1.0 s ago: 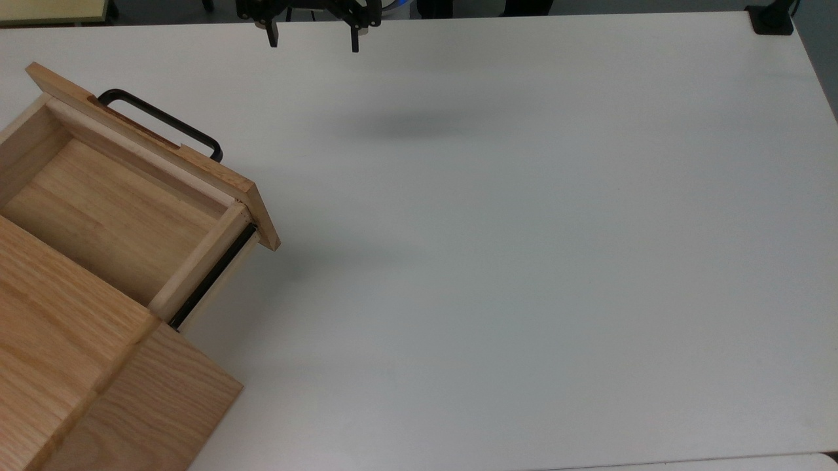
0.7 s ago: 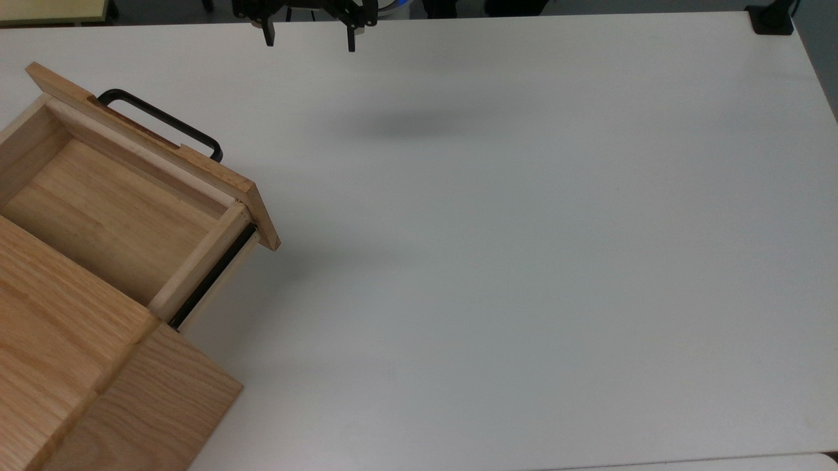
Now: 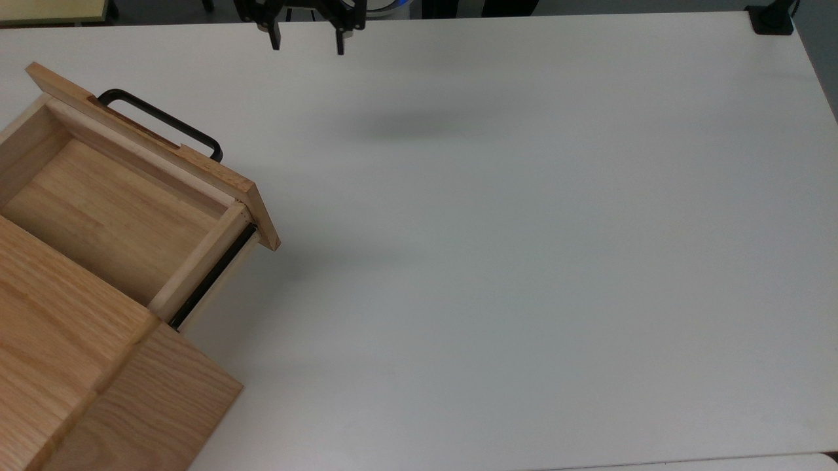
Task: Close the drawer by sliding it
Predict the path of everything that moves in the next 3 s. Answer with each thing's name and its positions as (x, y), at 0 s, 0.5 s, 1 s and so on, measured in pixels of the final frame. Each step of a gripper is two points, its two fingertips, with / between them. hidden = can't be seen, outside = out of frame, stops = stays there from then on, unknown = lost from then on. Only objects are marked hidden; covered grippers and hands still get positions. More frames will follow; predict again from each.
wooden drawer with black handle: (123, 208) (123, 208) (121, 210) (81, 257) (44, 313) (31, 332) (30, 334)
gripper: (280, 45)/(340, 49) (255, 58)/(274, 61) (205, 136)/(222, 142) (145, 183)/(160, 191) (82, 232)/(97, 241) (59, 248)/(81, 262) (168, 160)/(211, 179)

